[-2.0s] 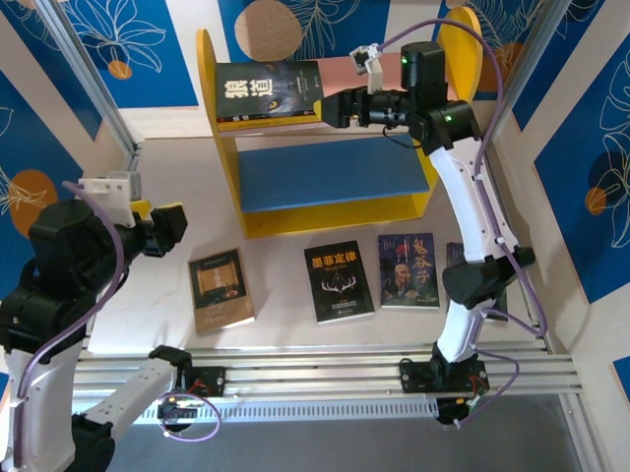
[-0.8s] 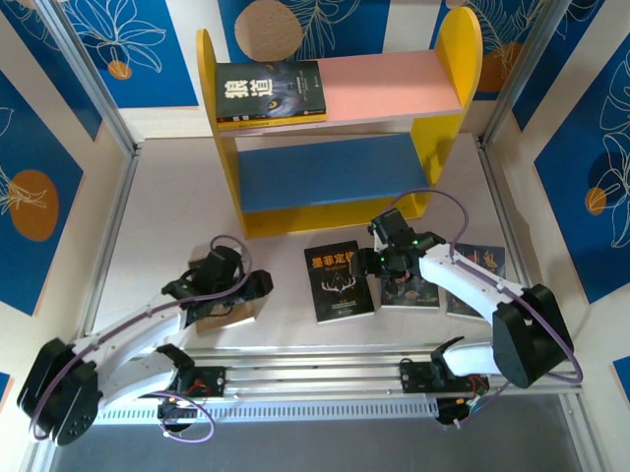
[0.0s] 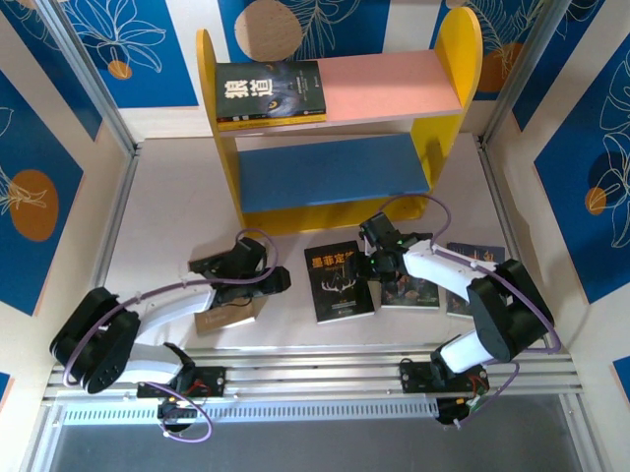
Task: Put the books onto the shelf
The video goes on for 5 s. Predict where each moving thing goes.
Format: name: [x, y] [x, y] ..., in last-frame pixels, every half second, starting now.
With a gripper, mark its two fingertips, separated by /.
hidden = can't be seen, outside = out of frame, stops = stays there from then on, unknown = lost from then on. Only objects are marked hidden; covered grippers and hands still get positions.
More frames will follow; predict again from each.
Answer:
black book with antlers: [339, 281] [325, 283] [309, 285] [302, 284] [296, 284] [290, 283] [292, 282] [292, 280] [291, 277] [293, 270] [289, 217]
robot's left gripper: [268, 285]/[287, 281] [269, 286]/[288, 282] [270, 287]/[289, 283] [271, 286]/[289, 282] [270, 287]/[288, 282] [264, 284]/[282, 280] [267, 282]/[279, 279] [272, 276]/[279, 275] [276, 275]/[280, 274] [283, 272]/[287, 271] [278, 229]/[282, 230]
robot's right gripper: [350, 272]/[370, 273] [340, 279]/[359, 278] [318, 282]/[336, 281] [320, 283]/[333, 282] [313, 282]/[317, 281] [307, 280]/[311, 280] [308, 280]/[311, 280] [308, 279]/[310, 279] [304, 279]/[308, 280] [319, 282]/[333, 283] [345, 261]/[361, 260]

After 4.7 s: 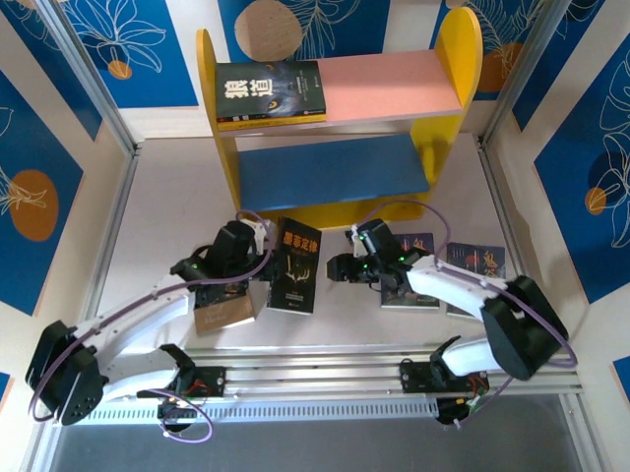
black book with antlers: [294, 265] [285, 185] [286, 104] [280, 50] [291, 60] [285, 62] [289, 67] [292, 69] [289, 75] [300, 90] [314, 106]
robot's left gripper: [285, 262]/[289, 262] [270, 196]/[274, 198] [273, 98]/[279, 99] [264, 53]/[270, 52] [279, 75]/[282, 73] [266, 75]/[269, 73] [275, 82]/[277, 81] [276, 84]/[278, 83] [269, 92]/[278, 87] [258, 113]/[282, 107] [270, 134]/[286, 130]
robot's right gripper: [329, 271]/[343, 272] [352, 251]/[369, 251] [351, 178]/[366, 174] [343, 152]/[353, 147] [334, 141]/[340, 134] [324, 145]/[330, 140] [314, 135]/[319, 133] [320, 119]/[321, 119] [318, 120]/[319, 120] [341, 116]/[342, 116] [372, 119]/[373, 119]

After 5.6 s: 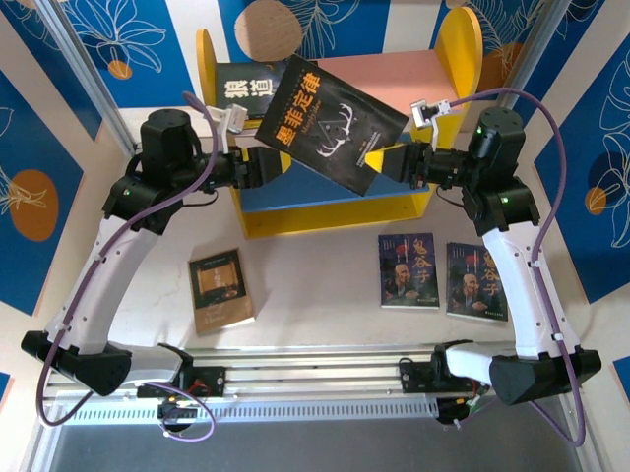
black book with antlers: [332, 125] [328, 147] [319, 157] [307, 159] [297, 159] [289, 146] [282, 133] [279, 112] [281, 82] [281, 64] [278, 68]
robot's left gripper: [273, 159]/[289, 160] [274, 162]/[288, 165] [276, 166]/[285, 168] [276, 170]/[278, 171] [264, 169]/[267, 170] [261, 158]/[263, 159] [257, 153]/[259, 153] [229, 154]/[242, 157] [189, 176]/[209, 182] [187, 181]/[209, 187] [188, 183]/[209, 189]
robot's right gripper: [367, 157]/[368, 156] [362, 177]/[363, 176] [356, 183]/[356, 182] [349, 185]/[350, 183] [348, 177]/[353, 173] [333, 179]/[339, 173] [335, 162]/[336, 162] [341, 140]/[342, 139] [341, 95]/[342, 95] [326, 90]/[327, 90] [322, 93]/[323, 94]

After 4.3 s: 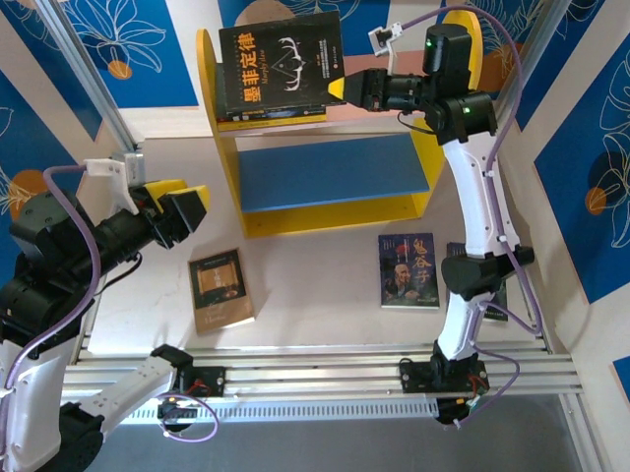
black book with antlers: [282, 63] [280, 67] [277, 71] [278, 77] [280, 83] [281, 85] [281, 85] [280, 86] [276, 86] [272, 86] [271, 85]
robot's right gripper: [332, 88]/[333, 88] [322, 94]/[323, 95] [322, 93]/[324, 93] [321, 92]/[326, 94] [322, 94]/[331, 96] [330, 91]/[340, 94] [330, 88]/[339, 90] [328, 88]/[336, 89] [324, 87]/[332, 89] [322, 87]/[329, 89] [316, 87]/[323, 88]

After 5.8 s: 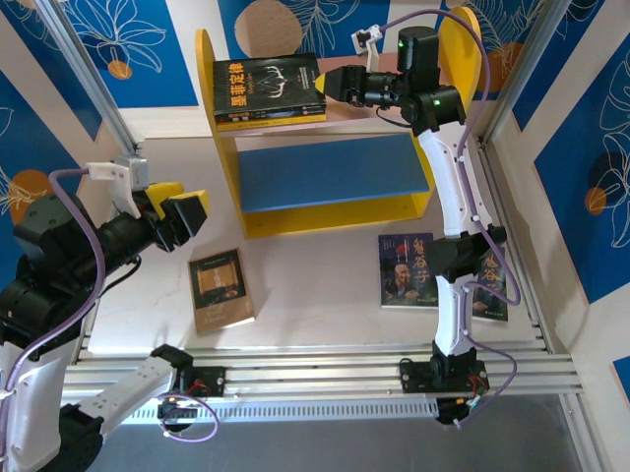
brown book: [222, 291] [222, 291] [222, 291] [222, 291] [222, 291] [222, 291] [222, 291] [231, 288] [270, 284] [299, 285] [303, 286]
robot's left gripper: [184, 184]/[208, 191] [184, 184]/[208, 191] [183, 186]/[207, 192] [175, 192]/[202, 195] [183, 233]/[208, 230] [195, 273]/[218, 267] [206, 294]/[226, 286] [225, 296]/[243, 290] [272, 286]/[289, 284] [304, 292]/[322, 295] [254, 287]/[278, 284]
robot's right gripper: [315, 84]/[322, 86] [314, 84]/[321, 86] [314, 83]/[321, 85] [329, 77]/[339, 81] [353, 128]/[365, 126] [336, 229]/[350, 227] [313, 266]/[327, 264] [310, 270]/[324, 269] [319, 263]/[334, 262] [328, 264]/[342, 264] [325, 274]/[340, 274]

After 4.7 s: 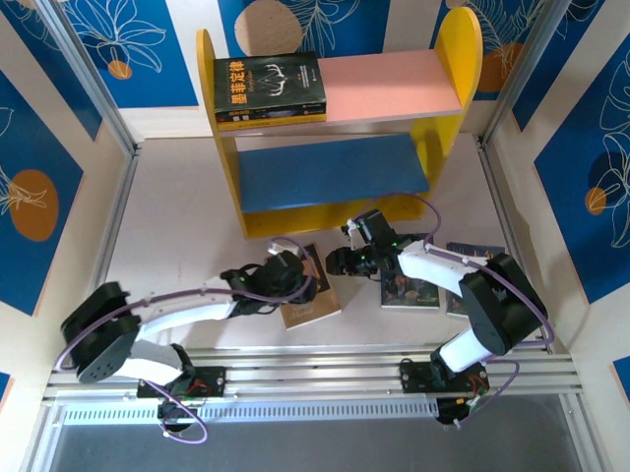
brown book: [303, 286] [303, 286] [302, 286] [301, 286] [297, 286] [285, 288] [280, 287] [279, 282] [280, 281] stops
robot's left gripper: [289, 283]/[311, 285] [244, 293]/[268, 289] [245, 297]/[269, 293] [251, 299]/[274, 294] [252, 299]/[274, 295] [252, 299]/[274, 294] [254, 297]/[276, 291] [260, 280]/[280, 274] [261, 280]/[275, 277] [264, 279]/[269, 278] [266, 277]/[270, 276]
robot's right gripper: [328, 267]/[342, 267] [323, 278]/[338, 278] [317, 280]/[331, 279] [315, 279]/[328, 279] [315, 279]/[321, 280] [304, 276]/[306, 277] [302, 277]/[304, 278] [299, 278]/[301, 279] [295, 280]/[300, 281] [296, 282]/[304, 283] [319, 282]/[329, 283]

